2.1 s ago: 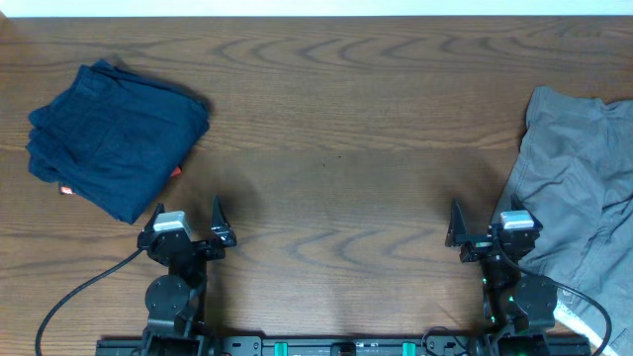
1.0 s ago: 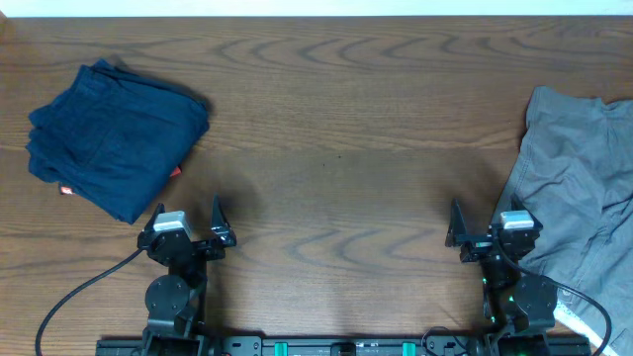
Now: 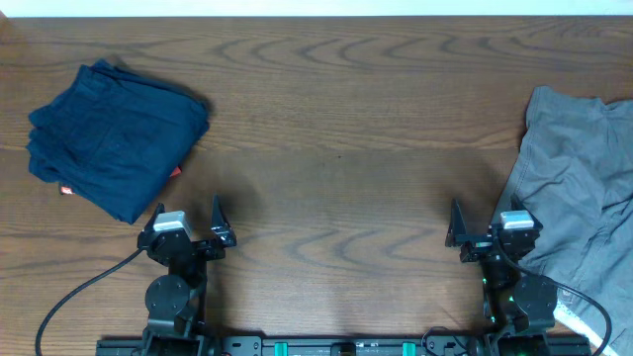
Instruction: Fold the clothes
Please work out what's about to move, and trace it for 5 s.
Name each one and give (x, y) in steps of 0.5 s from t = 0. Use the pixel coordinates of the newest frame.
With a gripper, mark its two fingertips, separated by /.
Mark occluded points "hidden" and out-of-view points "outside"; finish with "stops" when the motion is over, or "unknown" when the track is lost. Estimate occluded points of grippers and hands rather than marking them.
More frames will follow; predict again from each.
grey shorts: (586, 206) (586, 206) (586, 206) (586, 206) (586, 206) (581, 204) (517, 184) (443, 163) (443, 163) (443, 163) (428, 144)
robot's left gripper: (163, 205)/(215, 197) (163, 205)/(214, 197) (175, 217)/(224, 209) (181, 216)/(233, 209) (192, 219)/(242, 213) (193, 218)/(243, 213) (193, 193)/(243, 188) (194, 182)/(243, 176) (239, 176)/(279, 166) (286, 170)/(304, 166) (279, 92)/(282, 91)
robot's right gripper: (454, 200)/(509, 196) (454, 200)/(509, 196) (455, 211)/(507, 209) (462, 223)/(514, 233) (482, 250)/(518, 260) (490, 252)/(490, 252) (379, 160)/(379, 160) (371, 175)/(407, 171) (446, 190)/(492, 200) (458, 199)/(504, 212) (457, 203)/(504, 217)

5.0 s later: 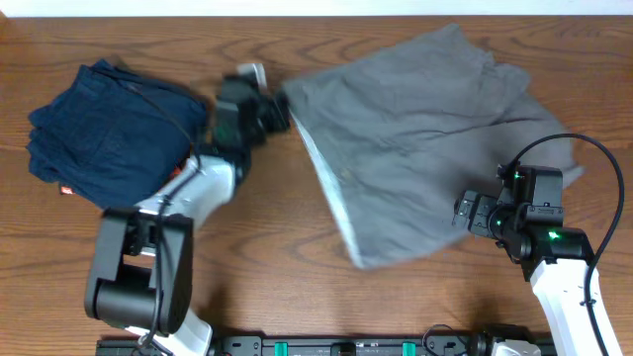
grey shorts: (428, 144) (411, 138) (411, 138) (411, 138) (411, 138) (411, 138) (411, 138) (395, 148) (386, 155) (381, 161) (379, 167)
robot's left gripper: (279, 92)/(282, 91) (253, 173)/(290, 153) (297, 234)/(339, 215) (327, 263)/(360, 238) (329, 256)/(352, 222) (339, 260)/(357, 234) (337, 258)/(348, 240) (310, 242)/(311, 241) (286, 241)/(287, 241) (284, 244)/(284, 244) (275, 243)/(276, 243)
robot's right gripper: (457, 203)/(504, 217) (481, 203)/(528, 223) (513, 211)/(555, 243) (510, 213)/(552, 244) (508, 212)/(550, 244) (508, 213)/(550, 244) (508, 213)/(549, 244) (505, 219)/(547, 250) (486, 235)/(517, 261) (498, 241)/(500, 242) (510, 233)/(510, 233)

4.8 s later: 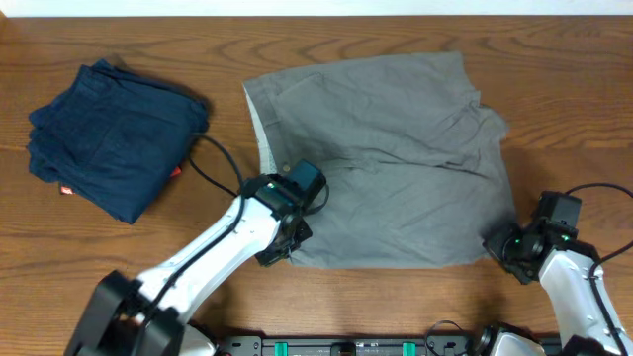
grey shorts: (379, 164) (379, 170) (377, 171) (355, 169) (347, 167) (346, 166) (372, 194) (374, 197) (374, 197) (374, 197) (379, 202)
robot's left gripper: (279, 249)/(280, 248) (264, 235)/(265, 234) (252, 204)/(254, 203) (226, 176)/(228, 174) (201, 182)/(215, 159) (216, 211)/(234, 190) (221, 203)/(242, 185) (232, 146)/(263, 128) (239, 151)/(267, 132) (251, 138)/(258, 134) (246, 167)/(247, 166)
robot's right gripper: (495, 250)/(495, 250) (533, 218)/(533, 218) (533, 154)/(533, 154) (461, 101)/(461, 101) (437, 101)/(456, 105) (433, 161)/(450, 164) (463, 223)/(487, 231) (462, 173)/(502, 190) (455, 165)/(492, 185) (466, 166)/(480, 176) (473, 173)/(473, 173)

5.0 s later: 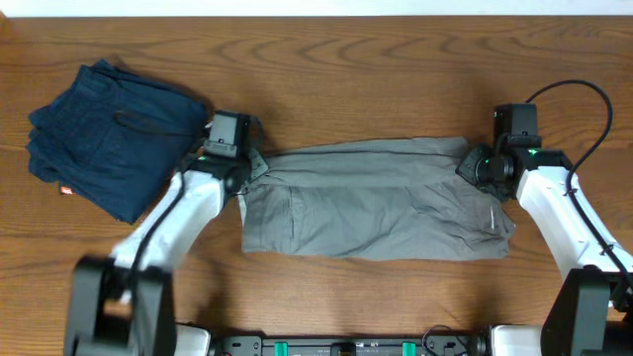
robot's left gripper: (246, 167)/(247, 166) (237, 214)/(238, 213) (235, 262)/(236, 261) (215, 222)/(215, 221) (217, 199)/(217, 198) (217, 193)/(218, 193) (217, 194)/(218, 193) (218, 191)/(219, 190) (224, 177)/(225, 176) (193, 197)/(225, 172) (218, 223)/(253, 194)
robot's right gripper: (473, 173)/(473, 173) (489, 191)/(489, 191) (506, 182)/(506, 182) (499, 152)/(499, 152) (471, 147)/(477, 149) (424, 145)/(446, 148) (423, 150)/(423, 150) (463, 129)/(463, 129) (475, 138)/(475, 138) (464, 129)/(481, 135) (448, 153)/(468, 159)

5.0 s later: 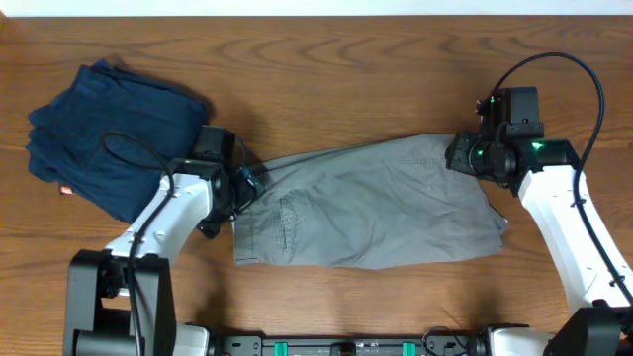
grey shorts: (371, 205) (371, 205) (371, 205) (373, 205) (369, 205) (341, 203) (322, 197) (332, 197) (355, 205) (366, 217) (368, 220)
robot's left gripper: (218, 223)/(253, 194) (216, 211)/(253, 184) (232, 223)/(267, 198) (244, 219)/(259, 209) (248, 209)/(249, 209) (245, 178)/(246, 178) (253, 162)/(254, 161) (266, 165)/(267, 165) (333, 175)/(334, 175) (379, 197)/(388, 195) (316, 142)/(338, 138)
robot's right gripper: (448, 153)/(468, 159) (447, 153)/(468, 160) (447, 158)/(469, 164) (447, 160)/(469, 166) (422, 184)/(424, 185) (332, 218)/(333, 217) (303, 206)/(308, 204) (412, 193)/(415, 193) (415, 221)/(417, 221) (412, 218)/(417, 218) (438, 163)/(447, 164)

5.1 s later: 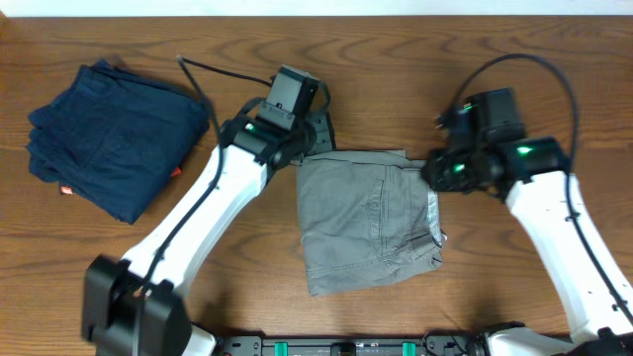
grey shorts: (368, 220) (369, 218) (375, 208) (378, 199) (375, 192) (371, 187) (258, 119) (120, 108) (117, 118) (117, 125) (117, 132)
robot's left gripper: (311, 136)/(332, 132) (302, 185)/(319, 182) (295, 231)/(304, 230) (306, 141)/(349, 145) (322, 166)/(360, 174) (358, 188)/(359, 188) (188, 86)/(189, 86) (49, 139)/(50, 137) (56, 141)/(78, 109) (22, 97)/(45, 63) (83, 163)/(97, 131)
robot's right gripper: (420, 176)/(429, 176) (389, 252)/(398, 252) (425, 192)/(434, 196) (424, 187)/(441, 190) (424, 188)/(441, 191) (423, 192)/(444, 196) (437, 180)/(461, 184) (438, 184)/(461, 188) (437, 184)/(461, 188) (438, 185)/(462, 189) (438, 191)/(463, 195)

